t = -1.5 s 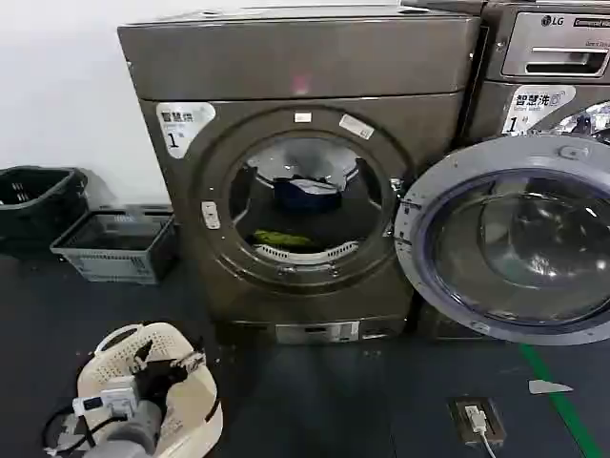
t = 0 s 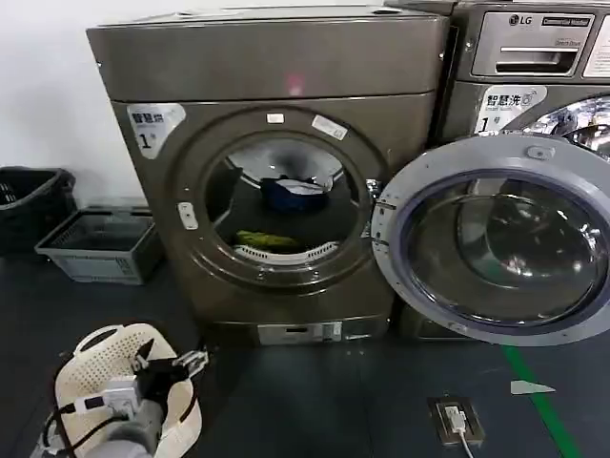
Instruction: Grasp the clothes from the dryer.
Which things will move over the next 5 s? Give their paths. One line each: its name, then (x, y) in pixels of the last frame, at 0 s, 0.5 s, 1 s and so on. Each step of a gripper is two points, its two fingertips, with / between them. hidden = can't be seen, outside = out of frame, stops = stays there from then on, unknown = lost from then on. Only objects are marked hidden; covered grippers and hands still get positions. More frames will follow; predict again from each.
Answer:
yellow cloth: (267, 240) (254, 241) (242, 242) (232, 242) (228, 243) (227, 249) (226, 261) (223, 273) (219, 285) (215, 297) (211, 310)
black robot gripper: (152, 340)/(203, 340) (153, 341)/(204, 340) (153, 343)/(204, 341) (154, 342)/(206, 341) (156, 340)/(208, 339) (158, 338)/(210, 336) (161, 338)/(210, 336) stops

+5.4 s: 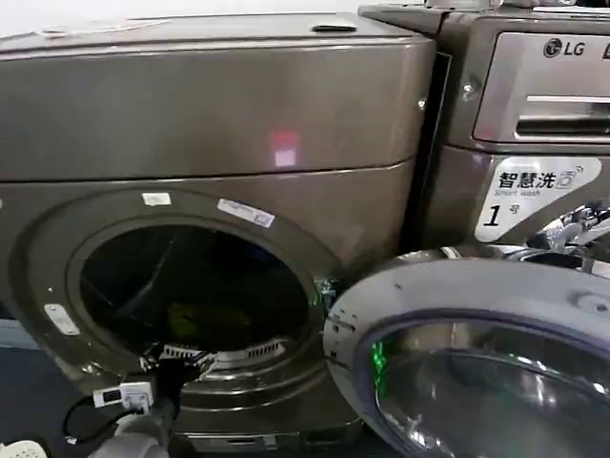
yellow cloth: (208, 322) (204, 336) (201, 344) (200, 345) (200, 345) (200, 345) (200, 345) (200, 345) (200, 345) (200, 345) (212, 344)
black robot gripper: (165, 339)/(213, 337) (165, 338)/(213, 336) (165, 333)/(212, 331) (172, 320)/(216, 327) (186, 334)/(214, 358) (200, 335)/(216, 364) (213, 332)/(218, 363) (226, 329)/(221, 362) (228, 328)/(224, 359) (229, 328)/(225, 354) (226, 336)/(225, 343)

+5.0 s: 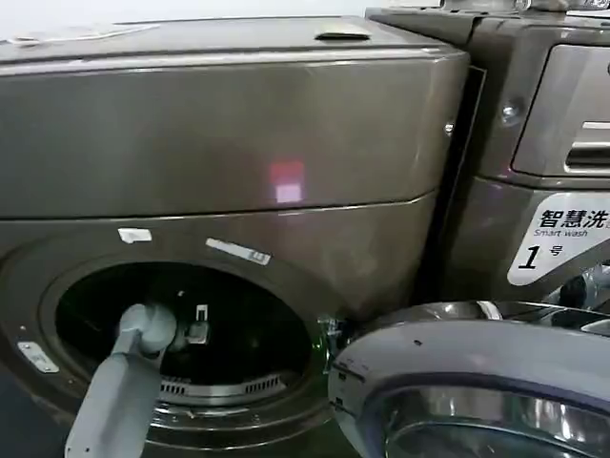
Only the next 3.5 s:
yellow cloth: (212, 344) (236, 337) (240, 321) (239, 308) (230, 299) (222, 290) stops
black robot gripper: (226, 336)/(225, 343) (228, 334)/(227, 340) (234, 308)/(235, 314) (233, 291)/(236, 296) (221, 285)/(225, 288) (208, 280)/(214, 281) (204, 280)/(210, 281) (203, 281)/(209, 281)

